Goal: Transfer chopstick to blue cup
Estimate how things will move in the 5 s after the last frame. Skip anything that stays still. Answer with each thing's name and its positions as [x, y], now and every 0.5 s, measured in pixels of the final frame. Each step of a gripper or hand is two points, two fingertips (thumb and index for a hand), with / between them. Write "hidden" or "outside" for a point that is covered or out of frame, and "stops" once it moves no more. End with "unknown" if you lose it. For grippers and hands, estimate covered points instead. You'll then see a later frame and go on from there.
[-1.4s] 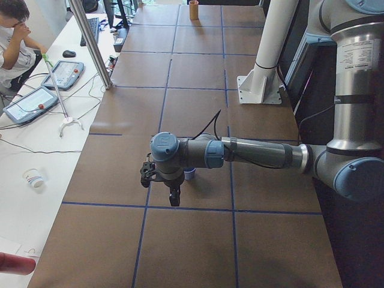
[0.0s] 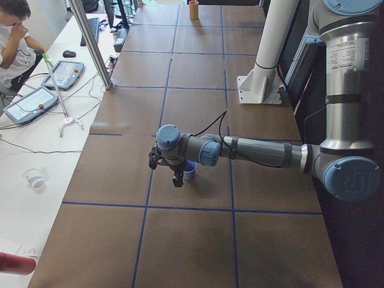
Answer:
blue cup: [190, 170] [187, 163] [185, 156] [183, 149] [186, 117] [189, 82] [193, 82] stops
left gripper: [178, 187]/[179, 183] [178, 177]/[179, 173] [178, 167]/[180, 164] [179, 157]/[181, 154] [185, 122]/[186, 119] [192, 85]/[192, 81] [197, 84]/[196, 81] stops

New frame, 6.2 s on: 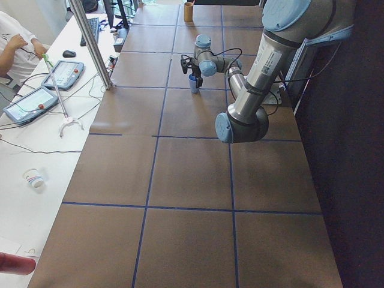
left gripper: [199, 88]/[197, 83] [199, 85]/[198, 81] [200, 84]/[199, 80] [199, 81]/[198, 77] [197, 76]/[196, 72] [191, 76]/[192, 73] [183, 80]/[186, 78] [180, 84]/[183, 81] [180, 85]/[183, 82] [172, 98]/[175, 95] [159, 126]/[162, 123]
right gripper: outside outside outside outside outside [196, 18]/[199, 17] [193, 24]/[196, 23] [189, 33]/[192, 32] [188, 42]/[191, 41] [188, 39]/[191, 38] outside
hand on the left: [22, 36]/[28, 43] [9, 38]/[15, 42] [7, 40]/[12, 45] [5, 41]/[10, 46] [3, 41]/[8, 46] outside outside outside outside outside outside
hand on the right: [37, 55]/[41, 59] [17, 52]/[21, 57] [10, 48]/[10, 54] [7, 43]/[5, 50] [8, 37]/[7, 43] outside outside outside outside [2, 32]/[0, 37] [2, 32]/[1, 37]

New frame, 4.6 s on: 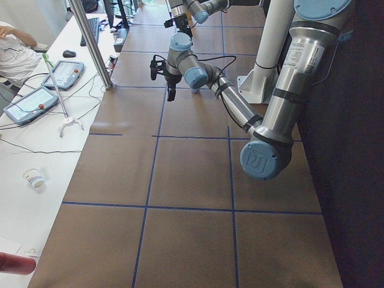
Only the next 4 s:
left gripper: [170, 101]/[172, 98] [155, 135]/[159, 132] [141, 169]/[146, 166] [136, 190]/[141, 187] [142, 196]/[147, 193] [147, 203]/[153, 200] [150, 202]/[155, 199] [152, 202]/[156, 199] [150, 199]/[154, 196]

